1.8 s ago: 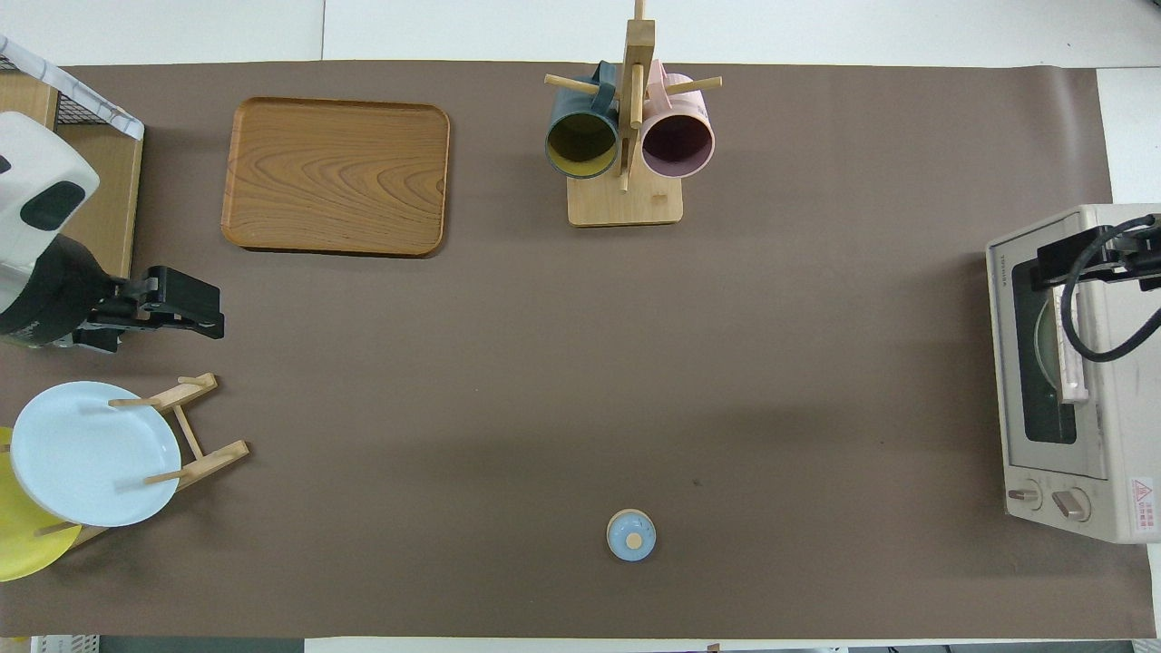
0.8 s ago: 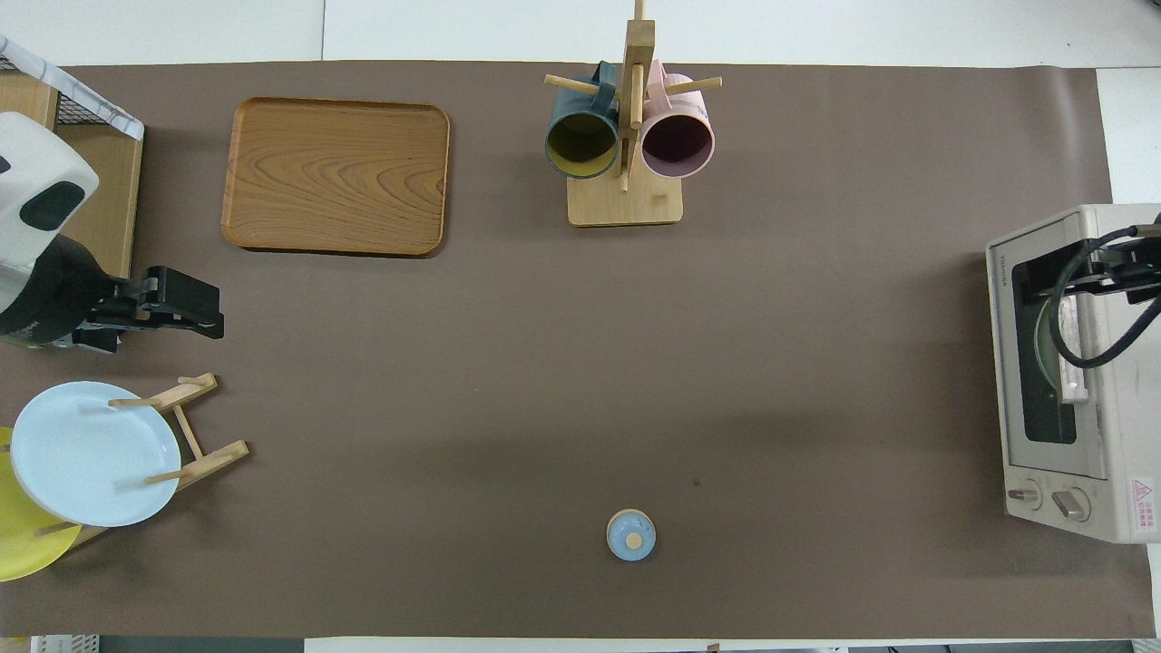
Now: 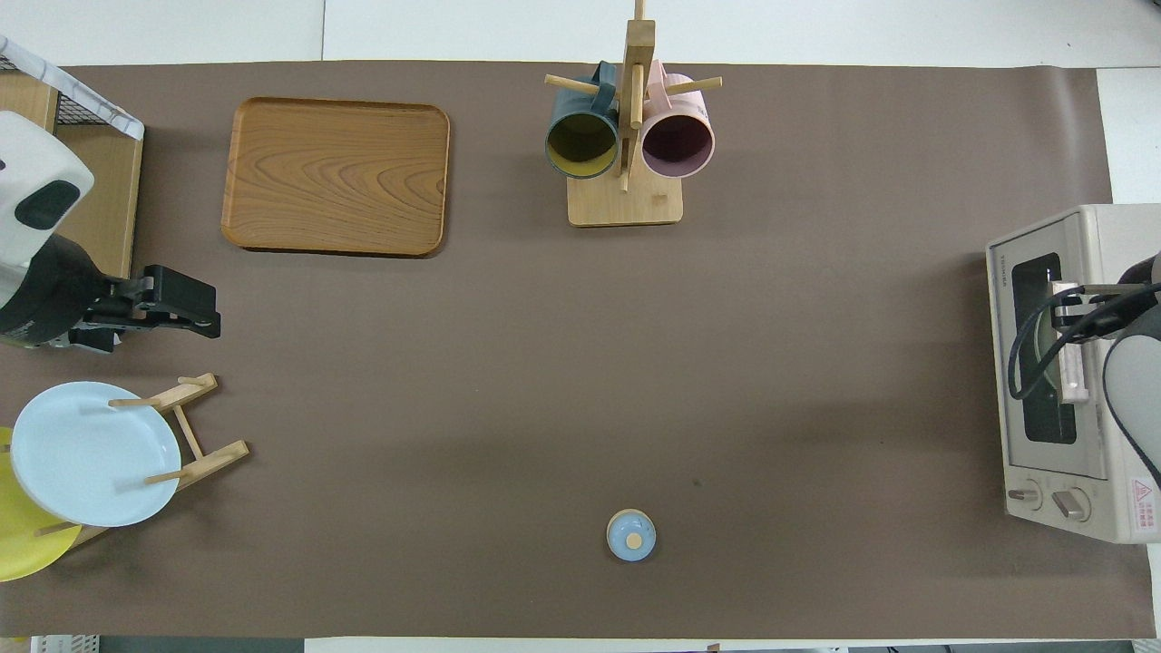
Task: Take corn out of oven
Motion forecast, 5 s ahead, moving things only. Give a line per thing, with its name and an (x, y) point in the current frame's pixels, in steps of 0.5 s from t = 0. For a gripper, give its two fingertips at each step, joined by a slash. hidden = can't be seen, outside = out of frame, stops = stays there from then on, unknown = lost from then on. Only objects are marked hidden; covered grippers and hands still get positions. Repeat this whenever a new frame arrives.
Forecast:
toaster oven door: (1047, 346) (1047, 346) (1047, 346) (1047, 346) (1027, 348) (986, 350) (955, 352) (941, 354) stops
robot's left gripper: (208, 322)/(107, 337) (201, 321)/(100, 337) (201, 321)/(100, 337) (202, 320)/(100, 336) (206, 313)/(106, 328) (213, 307)/(112, 321) (222, 302)/(124, 316) (228, 306)/(131, 320) (231, 307)/(135, 321) (253, 311)/(159, 322) (260, 310)/(166, 321)
robot's right gripper: (1075, 332)/(1074, 332) (1076, 350)/(1075, 350) (1078, 358)/(1077, 358) (1077, 359)/(1076, 359) (1048, 354)/(1047, 354) (964, 340)/(963, 340) (883, 338)/(883, 338) (871, 339)/(871, 339) (863, 330)/(862, 330) (881, 328)/(864, 328) (959, 325)/(920, 328)

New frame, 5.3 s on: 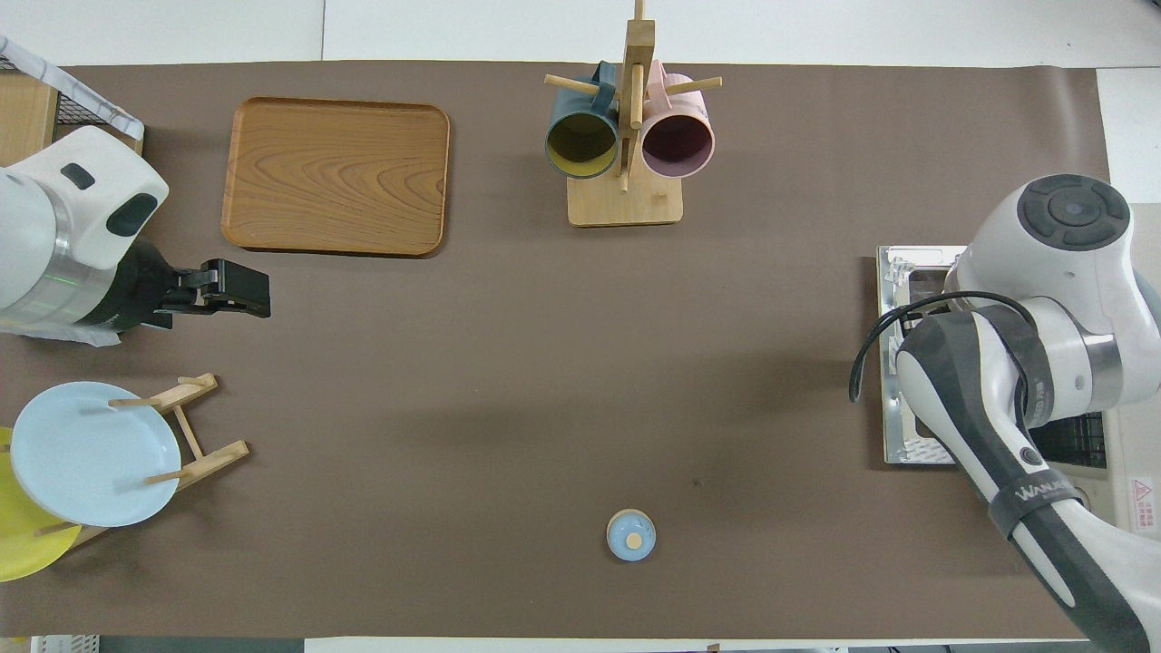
light green plate: hidden hidden hidden hidden hidden (684, 341) (635, 356) (631, 359) hidden (628, 359) (628, 359)
yellow corn cob: hidden hidden hidden hidden hidden (704, 339) (656, 357) (635, 365) hidden (625, 366) (619, 368)
robot's left gripper: (259, 302)/(167, 314) (269, 305)/(179, 316) (298, 305)/(209, 312) (317, 311)/(230, 318) (324, 311)/(238, 318) (318, 307)/(232, 315) (304, 297)/(219, 307) (292, 289)/(208, 302) (344, 301)/(262, 310) (494, 330)/(416, 335) (620, 365)/(548, 373)
robot's right gripper: (961, 339)/(929, 343) (969, 338)/(935, 342) (972, 348)/(943, 352) (956, 351)/(954, 351) (836, 336)/(834, 337) (647, 346)/(645, 346) (573, 366)/(571, 367) (583, 354)/(552, 357) (697, 338)/(681, 339) (800, 342)/(799, 342) (851, 355)/(850, 355)

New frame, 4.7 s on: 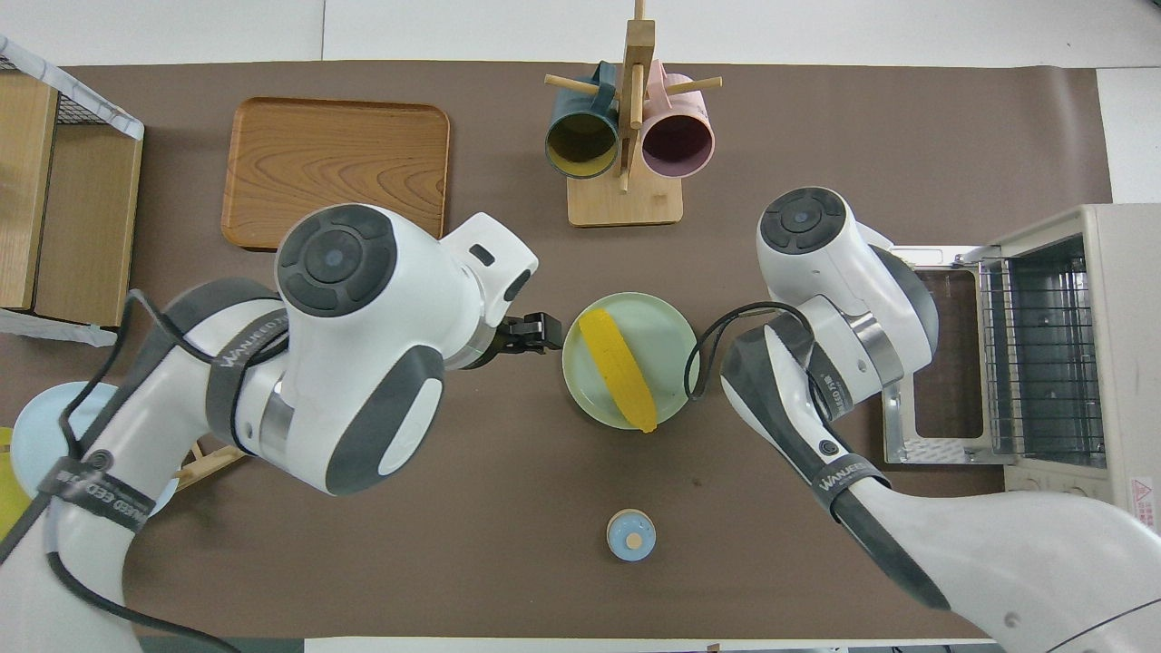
toaster oven door: (940, 354) (940, 354) (940, 354) hidden (1047, 346) stops
yellow corn cob: (617, 368) (620, 368) (620, 368) (620, 368) (620, 368) (620, 370) (556, 304) (409, 207) (340, 158) (330, 147) (345, 158)
robot's left gripper: (537, 340)/(461, 345) (644, 374)/(575, 384) (651, 361)/(587, 373) (644, 354)/(581, 369) (642, 347)/(585, 367) (630, 350)/(597, 362) (570, 282)/(534, 295) (415, 182)/(378, 195) (348, 133)/(313, 147) (338, 128)/(304, 140) (356, 139)/(321, 146)
robot's right gripper: (824, 348)/(823, 349) (863, 356)/(862, 357) (874, 357)/(873, 357) (944, 351)/(943, 351) (1059, 348)/(1055, 349) (1092, 361)/(1074, 364) (1099, 311)/(1065, 314) (1079, 288)/(1021, 293) (1103, 282)/(1013, 291) (1121, 263)/(1026, 274) (1116, 266)/(1018, 282)

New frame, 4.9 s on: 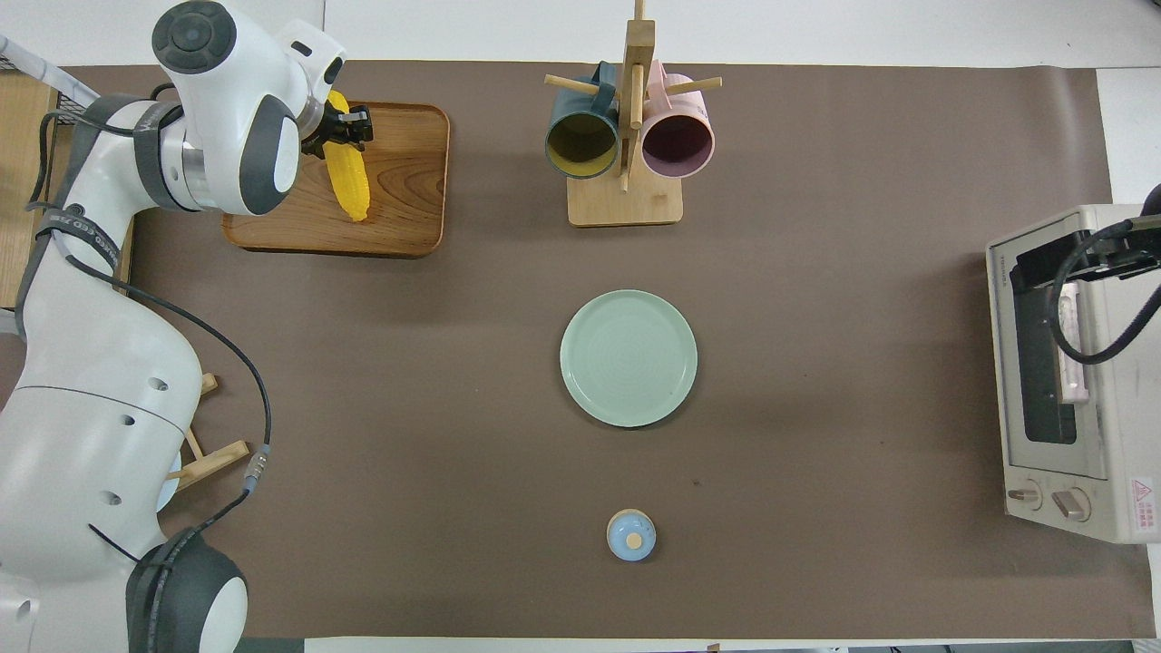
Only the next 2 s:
robot's left gripper: (356, 140)/(322, 147) (361, 132)/(300, 144) (307, 147)/(229, 163) (218, 235)/(117, 255) (210, 334)/(106, 354)
robot's right gripper: (1120, 267)/(1022, 281) (1117, 270)/(1017, 281) (1125, 282)/(1022, 286) (1151, 294)/(1049, 293) (1158, 295)/(1055, 293)

